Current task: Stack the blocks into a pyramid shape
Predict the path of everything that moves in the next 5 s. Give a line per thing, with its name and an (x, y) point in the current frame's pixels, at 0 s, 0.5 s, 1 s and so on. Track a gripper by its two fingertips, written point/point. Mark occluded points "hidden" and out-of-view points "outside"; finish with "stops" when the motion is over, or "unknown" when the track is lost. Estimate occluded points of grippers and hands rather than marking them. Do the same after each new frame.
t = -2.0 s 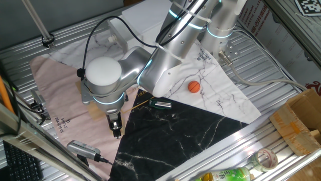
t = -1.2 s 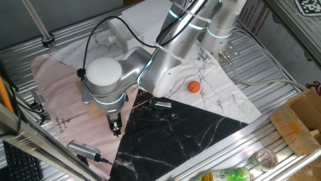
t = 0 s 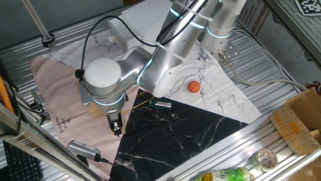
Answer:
wooden block: (118, 131) (119, 130) (120, 129) (120, 130) (117, 126) (109, 113) (103, 106) (98, 99) (94, 95) (93, 89) (91, 89)
gripper: (118, 132)/(116, 120) (119, 131)/(116, 119) (121, 131)/(117, 119) (121, 133)/(116, 121) (118, 127)/(112, 116) (111, 115)/(105, 103) (104, 107)/(97, 96) (100, 101)/(92, 91) (96, 96)/(88, 86) (95, 92)/(86, 83) (93, 91)/(85, 82)

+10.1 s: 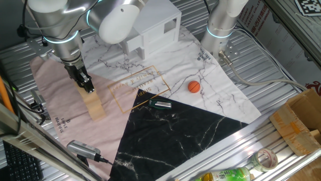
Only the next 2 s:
gripper: (89, 92)/(80, 83) (90, 92)/(79, 82) (94, 92)/(79, 78) (97, 92)/(82, 77) (100, 96)/(89, 79)

